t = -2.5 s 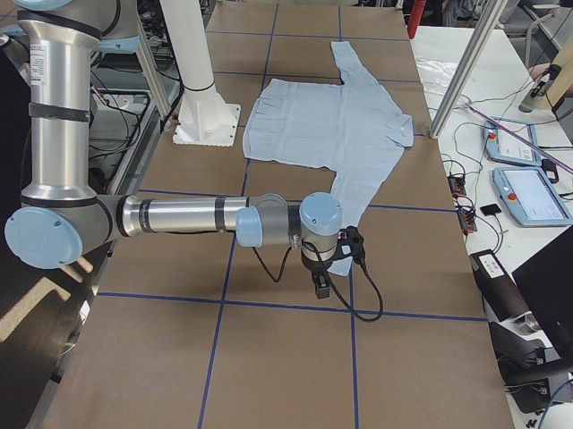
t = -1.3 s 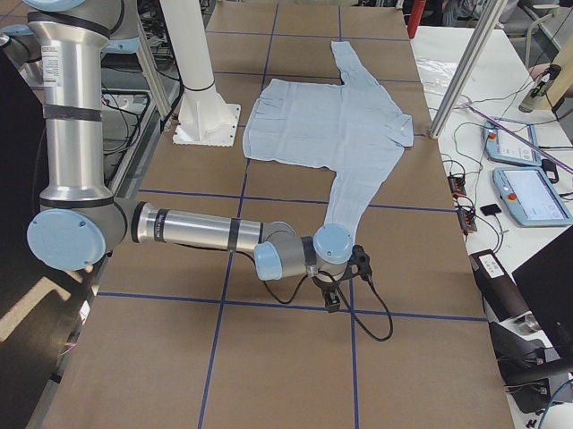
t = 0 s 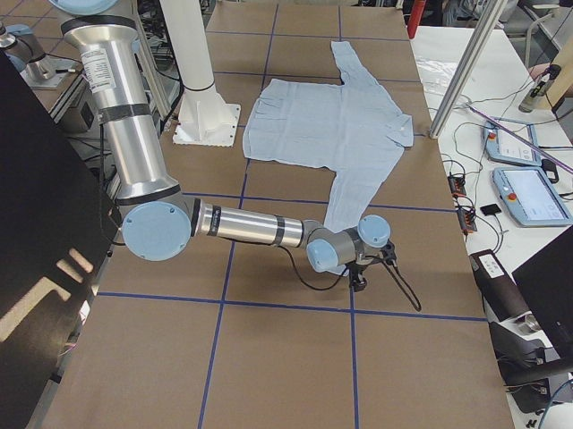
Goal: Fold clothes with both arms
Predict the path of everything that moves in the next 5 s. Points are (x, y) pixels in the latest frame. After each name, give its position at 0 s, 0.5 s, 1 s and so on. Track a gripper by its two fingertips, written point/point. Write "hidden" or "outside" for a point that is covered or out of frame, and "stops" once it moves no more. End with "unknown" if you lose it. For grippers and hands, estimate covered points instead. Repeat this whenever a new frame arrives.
light blue shirt: (333, 138) (333, 138) (333, 138) (333, 138) (333, 136) (333, 134) (332, 132) (331, 129) (330, 125) stops
robot's right gripper: (344, 261)/(352, 285) (342, 264)/(349, 286) (343, 266)/(350, 285) (345, 274)/(347, 278) (346, 265)/(346, 265) (348, 245)/(348, 245) (346, 191)/(346, 191) (349, 140)/(349, 140) (361, 100)/(361, 100) (359, 78)/(359, 78) (354, 75)/(354, 76)

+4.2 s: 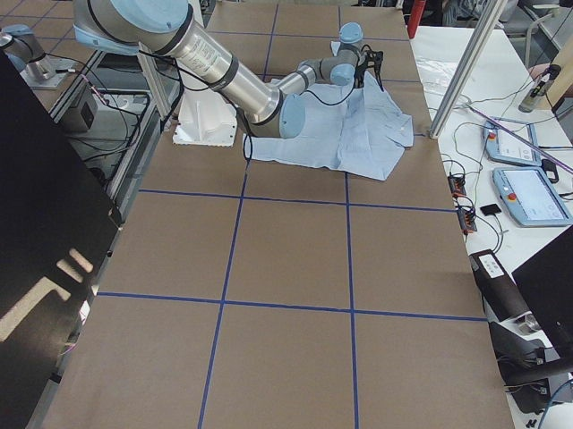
robot's left gripper: outside outside outside outside (349, 16)/(348, 22) (351, 28)/(350, 35) (348, 37)/(347, 44) (345, 40)/(344, 46) (344, 42)/(343, 47) (345, 45)/(345, 45) (352, 43)/(352, 43)
robot's right gripper: (362, 89)/(362, 89) (357, 77)/(357, 77) (354, 74)/(354, 75) (355, 66)/(353, 80) (345, 70)/(341, 87) (333, 86)/(329, 105) (329, 93)/(325, 112) (328, 95)/(324, 114) stops

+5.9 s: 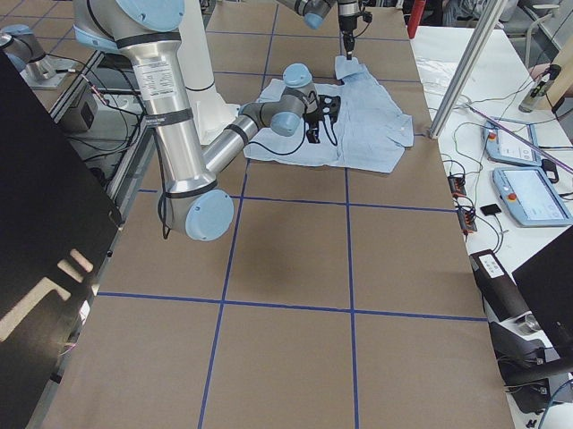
robot's left gripper: (348, 64)/(348, 64) (348, 85)/(348, 85) (361, 101)/(361, 101) (360, 111)/(361, 112) (350, 100)/(353, 102) (328, 74)/(330, 75) (326, 66)/(328, 67) stops
robot's right gripper: (323, 126)/(318, 146) (324, 139)/(318, 160) (322, 149)/(317, 170) (321, 151)/(315, 171) (309, 144)/(304, 164) (284, 138)/(274, 156) (272, 136)/(259, 151) (268, 136)/(254, 149) (263, 143)/(250, 155) (258, 148)/(246, 158) (254, 154)/(247, 160)

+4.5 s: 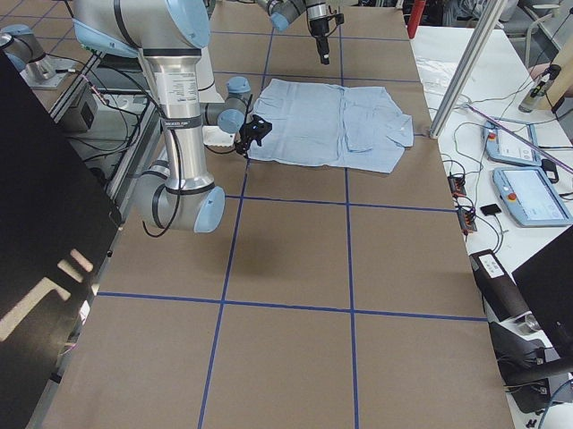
robot's left gripper: (324, 65)/(327, 66) (324, 65)/(327, 66) (322, 64)/(325, 66) (300, 65)/(304, 68) (275, 75)/(279, 82) (267, 79)/(272, 87) (268, 81)/(271, 88) (268, 83)/(271, 88) (270, 84)/(270, 84) (264, 75)/(264, 76) (254, 70)/(255, 70)
robot's right gripper: (258, 147)/(246, 158) (254, 153)/(247, 160) (250, 157)/(250, 157) (251, 155)/(251, 155) (249, 157)/(249, 157) (248, 159)/(248, 159) (248, 159)/(248, 159) (248, 159)/(248, 159) (248, 158)/(248, 158) (243, 157)/(243, 157) (239, 154)/(239, 154)

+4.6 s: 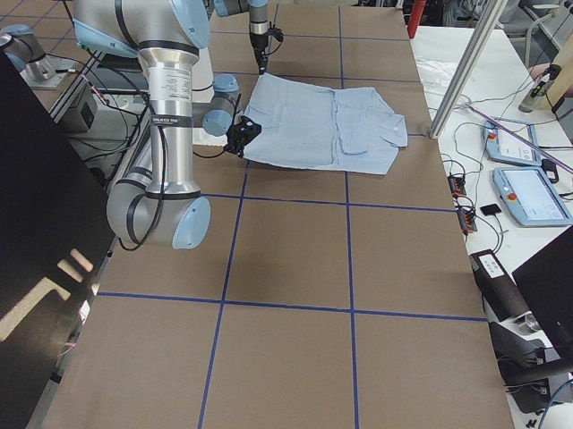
light blue shirt: (321, 126) (326, 126) (331, 127) (336, 128) (342, 129) (348, 131) (351, 131) stops
robot's left gripper: (262, 75)/(262, 75) (255, 70)/(255, 70) (277, 61)/(277, 61) (302, 46)/(302, 46) (326, 50)/(326, 50) (345, 59)/(345, 59) (358, 70)/(358, 70) (367, 80)/(367, 80) (370, 82)/(370, 82) (370, 82)/(372, 83) (369, 77)/(371, 79)
robot's right gripper: (241, 157)/(241, 157) (241, 153)/(241, 153) (266, 139)/(266, 139) (291, 127)/(291, 127) (317, 125)/(317, 125) (341, 132)/(341, 132) (368, 143)/(368, 143) (378, 153)/(378, 153) (379, 160)/(379, 160) (380, 163)/(379, 163) (382, 156)/(374, 165)

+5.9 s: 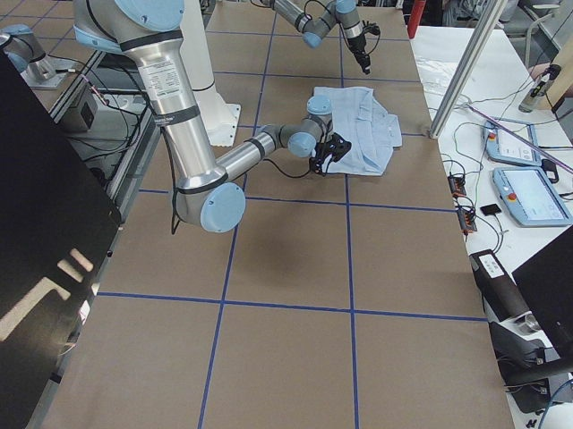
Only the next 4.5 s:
light blue shirt: (354, 131) (354, 131) (354, 131) (354, 131) (347, 135) (335, 139) (322, 143) (309, 146) (294, 149) (281, 152)
robot's left gripper: (366, 73)/(368, 75) (365, 73)/(368, 75) (365, 73)/(368, 75) (365, 73)/(367, 75) (364, 73)/(367, 74) (360, 67)/(362, 68) (353, 64)/(355, 65) (342, 64)/(344, 65) (320, 72)/(323, 74) (300, 87)/(305, 89)
robot's right gripper: (335, 159)/(321, 173) (327, 162)/(313, 175) (323, 166)/(313, 176) (318, 169)/(318, 169) (307, 167)/(307, 167) (281, 161)/(281, 161) (255, 153)/(255, 154) (217, 150)/(217, 151) (214, 145)/(208, 151) (275, 143)/(260, 158)

